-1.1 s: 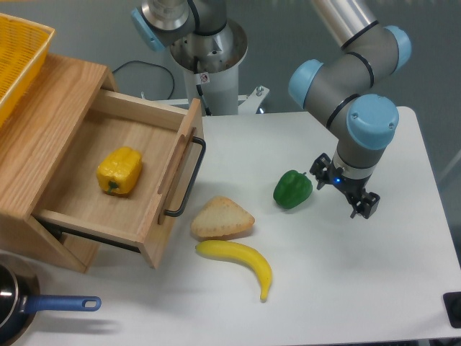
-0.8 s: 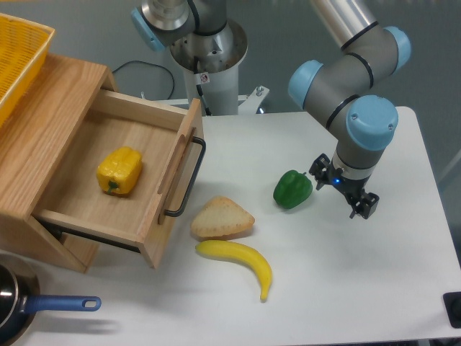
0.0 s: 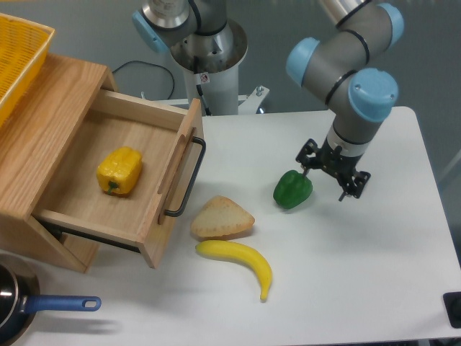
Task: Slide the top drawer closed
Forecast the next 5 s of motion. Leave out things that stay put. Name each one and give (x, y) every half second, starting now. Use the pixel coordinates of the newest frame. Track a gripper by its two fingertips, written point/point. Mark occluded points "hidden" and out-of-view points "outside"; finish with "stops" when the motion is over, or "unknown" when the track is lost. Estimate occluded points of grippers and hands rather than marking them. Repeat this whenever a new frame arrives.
wooden drawer with black handle: (120, 175) (120, 175) (120, 175) (120, 175) (120, 175) (113, 173) (94, 169) (75, 164) (55, 158) (42, 155) (37, 153)
yellow bell pepper: (120, 170) (120, 170) (120, 170) (120, 170) (120, 170) (112, 169) (92, 164) (74, 159) (62, 155) hidden hidden
gripper: (341, 197)/(307, 176) (268, 174)/(247, 162) (253, 176)/(242, 169) (231, 180)/(224, 177) (209, 182)/(202, 179) (194, 182)/(188, 179) (174, 179)/(167, 177) (152, 178)/(145, 175) (129, 175)/(123, 172) (117, 175)/(110, 172) (110, 173)/(103, 170)

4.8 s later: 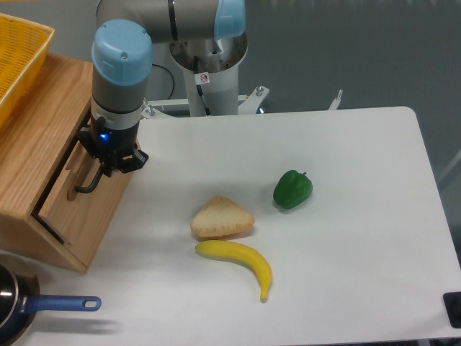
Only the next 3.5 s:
wooden drawer with black handle: (39, 154) (34, 152) (29, 151) stops
gripper: (115, 174)/(108, 171) (108, 173)/(101, 170) (102, 174)/(96, 171) (105, 184)/(97, 180) (163, 204)/(150, 198) (242, 214)/(210, 201) (293, 213)/(256, 193) (350, 205)/(313, 184)

